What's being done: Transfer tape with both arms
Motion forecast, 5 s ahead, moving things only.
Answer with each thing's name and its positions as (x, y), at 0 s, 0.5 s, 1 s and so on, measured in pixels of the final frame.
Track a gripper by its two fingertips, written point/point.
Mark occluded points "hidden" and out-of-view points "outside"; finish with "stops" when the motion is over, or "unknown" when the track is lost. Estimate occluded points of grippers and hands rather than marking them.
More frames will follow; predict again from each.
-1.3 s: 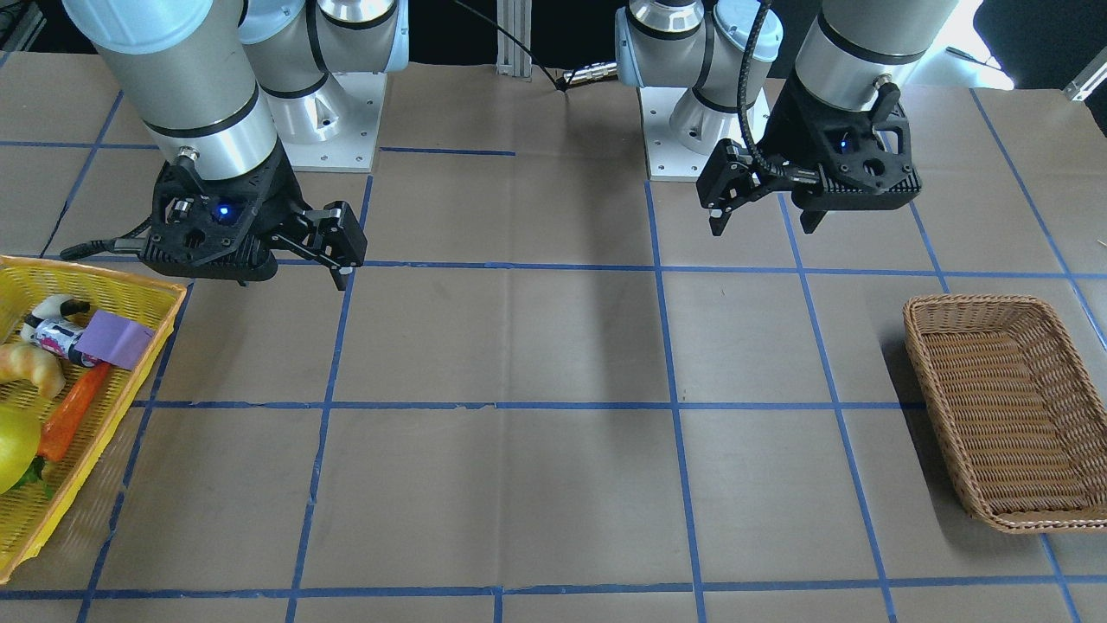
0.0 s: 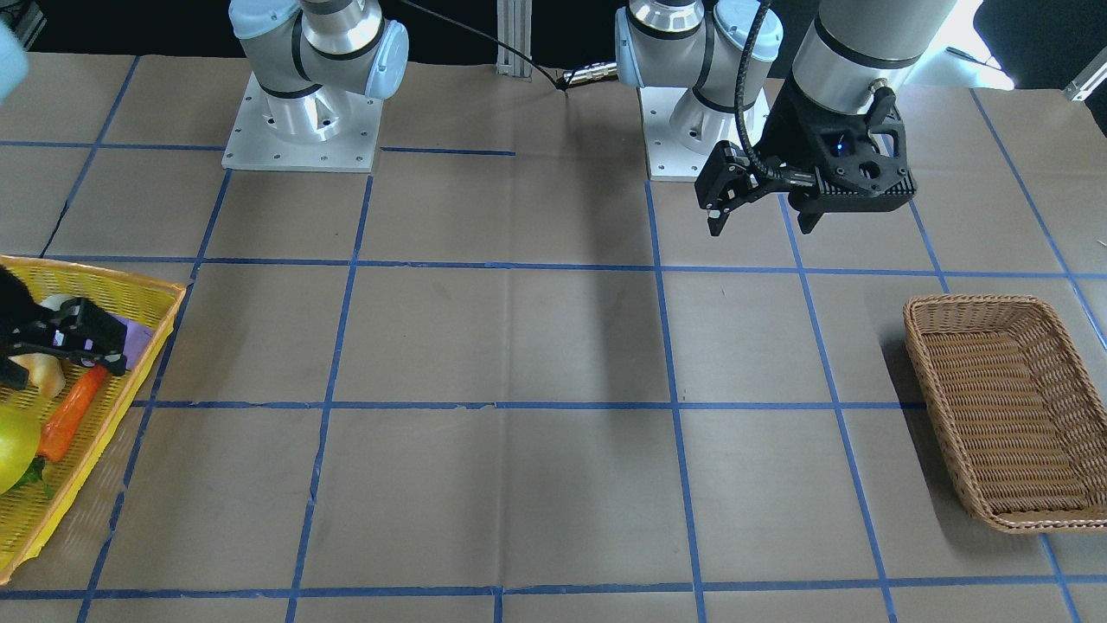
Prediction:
yellow tape roll: (3, 447) (5, 447) (8, 448) (12, 450) (53, 445) (161, 423) (269, 402) (365, 389) (462, 375) (534, 365) (534, 365)
robot's left gripper: (799, 228)/(717, 230) (798, 228)/(717, 230) (798, 228)/(717, 230) (799, 228)/(717, 230) (799, 228)/(717, 229) (799, 227)/(717, 229) (799, 228)/(717, 230) (805, 227)/(723, 229) (800, 237)/(722, 240) (736, 281)/(673, 303) (596, 356)/(540, 377)
robot's right gripper: (120, 368)/(29, 380) (5, 438)/outside (5, 462)/outside (45, 446)/(5, 459) (29, 433)/(16, 437) (62, 390)/(45, 393) (328, 382)/(310, 385) (525, 357)/(510, 357) (552, 367)/(506, 369) (420, 369)/(336, 371) (304, 306)/(216, 306)

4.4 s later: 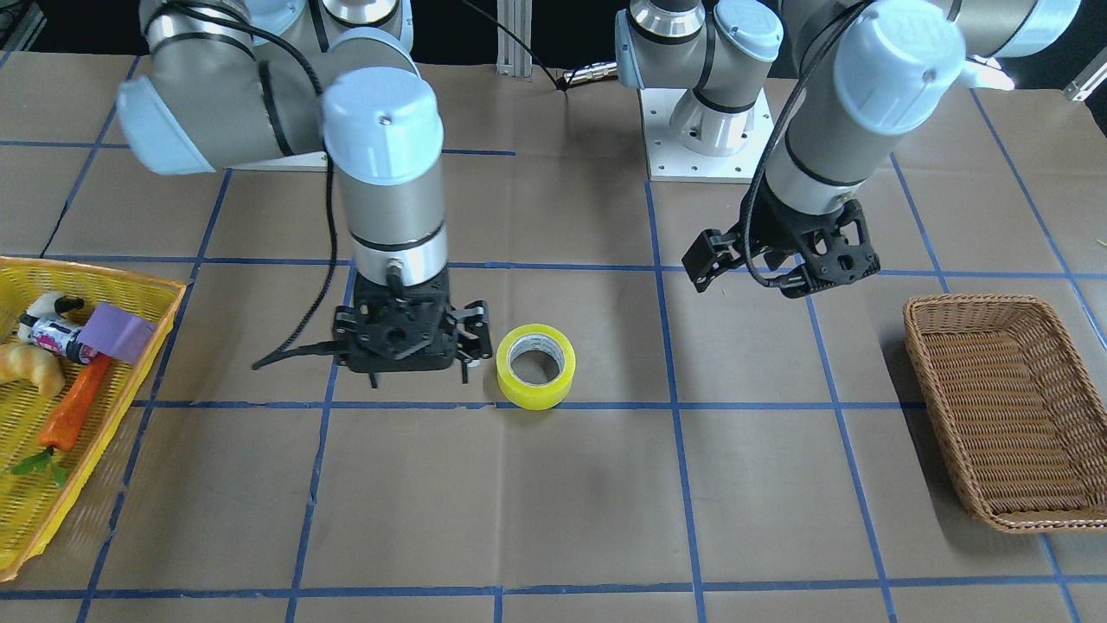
yellow tape roll: (534, 365) (534, 365) (538, 366) (548, 367) (558, 369) (606, 373) (802, 388) (998, 402) (1010, 406) stops
robot's left gripper: (766, 263)/(700, 281) (623, 340)/(565, 363) (573, 373)/(515, 386) (581, 367)/(523, 370) (585, 363)/(550, 362) (622, 377)/(608, 377) (835, 405)/(820, 404) (1036, 415)/(1021, 413) (1064, 419)/(1038, 413) (1076, 391)/(1011, 380) (930, 311)/(861, 317)
robot's right gripper: (466, 377)/(385, 380) (314, 319)/(226, 319) (300, 292)/(212, 295) stops

